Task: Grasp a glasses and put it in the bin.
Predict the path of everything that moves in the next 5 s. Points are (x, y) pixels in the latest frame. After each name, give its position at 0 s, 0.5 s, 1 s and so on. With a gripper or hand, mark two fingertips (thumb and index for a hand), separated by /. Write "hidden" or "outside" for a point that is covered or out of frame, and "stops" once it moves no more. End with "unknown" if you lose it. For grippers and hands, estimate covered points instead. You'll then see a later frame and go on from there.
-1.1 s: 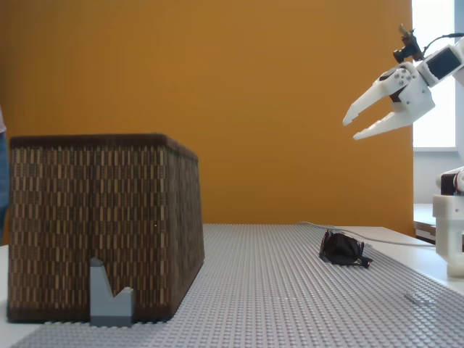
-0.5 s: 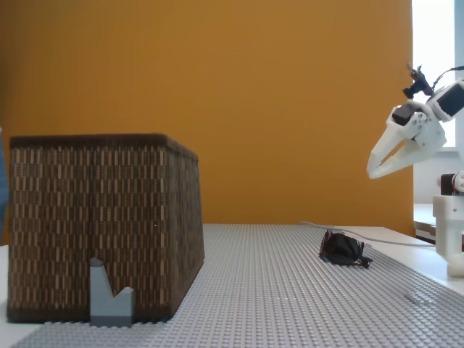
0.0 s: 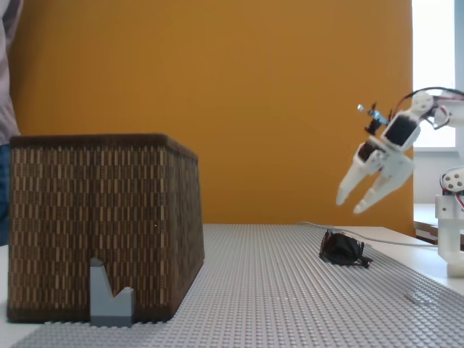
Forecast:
black sunglasses: (344, 249) (344, 249) (342, 245) (335, 235) (315, 203) (284, 146) (242, 105) (208, 106) hidden hidden hidden
gripper: (352, 213)/(339, 206) (345, 236)/(324, 228) (345, 248)/(325, 240) (334, 236)/(334, 236) (315, 175)/(315, 175) (297, 109)/(297, 109) (260, 60)/(260, 60) (203, 78)/(203, 78) (190, 103)/(186, 82) (224, 120)/(215, 102) (314, 128)/(306, 110)

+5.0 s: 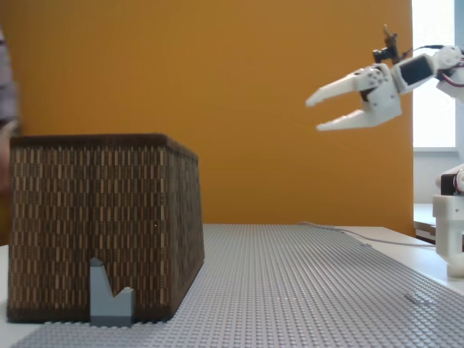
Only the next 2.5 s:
human hand: (2, 181)/(12, 190) (2, 109)/(11, 125) outside (6, 22)/(9, 60) outside outside
gripper: (314, 128)/(306, 110) (346, 140)/(330, 111) (353, 140)/(331, 98) (354, 139)/(331, 93) (354, 140)/(353, 139) (353, 139)/(353, 139)

